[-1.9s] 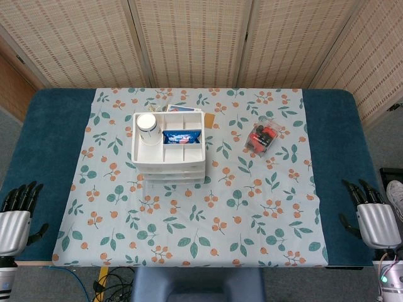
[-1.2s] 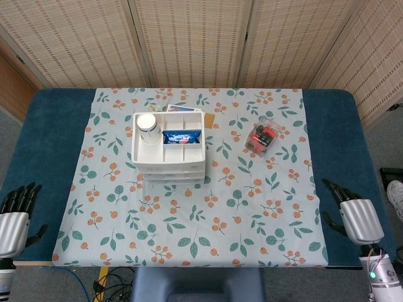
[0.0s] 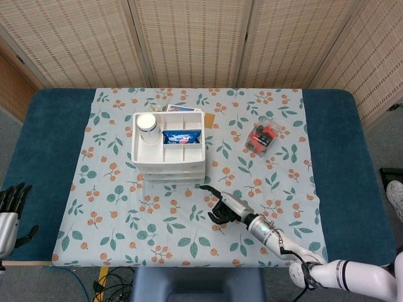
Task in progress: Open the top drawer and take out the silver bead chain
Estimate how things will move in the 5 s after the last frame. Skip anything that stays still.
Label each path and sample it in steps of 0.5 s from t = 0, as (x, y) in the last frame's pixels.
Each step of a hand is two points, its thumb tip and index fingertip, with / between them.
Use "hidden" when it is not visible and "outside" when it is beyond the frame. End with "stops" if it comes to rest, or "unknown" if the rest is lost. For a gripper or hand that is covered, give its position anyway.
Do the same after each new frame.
clear plastic top drawer: (170, 157) (170, 157) (170, 157) (169, 157) (168, 160) (169, 167) (169, 171) (169, 171) (169, 171) (169, 177) (169, 184)
silver bead chain: hidden hidden hidden hidden hidden (156, 169) (158, 173) (158, 174) (159, 174) (159, 181) (159, 190)
left hand: (37, 226)/(31, 186) (37, 226)/(32, 186) (35, 228)/(29, 187) (34, 228)/(28, 186) (33, 229)/(28, 187) (34, 230)/(30, 188) (37, 230)/(32, 189) (39, 229)/(36, 188) (40, 230)/(37, 189) stops
right hand: (208, 213)/(200, 187) (179, 207)/(171, 181) (174, 201)/(166, 174) (169, 198)/(161, 172) (169, 196)/(158, 174) (171, 203)/(159, 182) (177, 209)/(164, 186) (186, 218)/(171, 194) (196, 201)/(181, 176) (197, 207)/(182, 185) (200, 214)/(183, 193)

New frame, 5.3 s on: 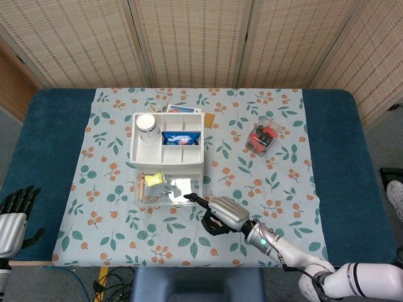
silver bead chain: (159, 196) (159, 196) (159, 196) (159, 196) (159, 197) (159, 197) (159, 197) (157, 193) (176, 186) (219, 182) (229, 200)
left hand: (43, 230)/(40, 189) (42, 230)/(38, 190) (39, 233)/(34, 192) (35, 233)/(28, 192) (33, 232)/(25, 192) (33, 231)/(25, 191) (32, 231)/(24, 190) (32, 231)/(23, 190) (34, 230)/(26, 189) (40, 228)/(33, 187) (42, 229)/(37, 187)
right hand: (202, 220)/(184, 196) (195, 218)/(177, 195) (177, 201)/(160, 189) (169, 198)/(152, 187) (170, 198)/(156, 190) (169, 196)/(163, 192) (169, 194)/(165, 190) (167, 191)/(163, 187) (188, 185)/(183, 180) (232, 182)/(228, 178) (239, 201)/(236, 197)

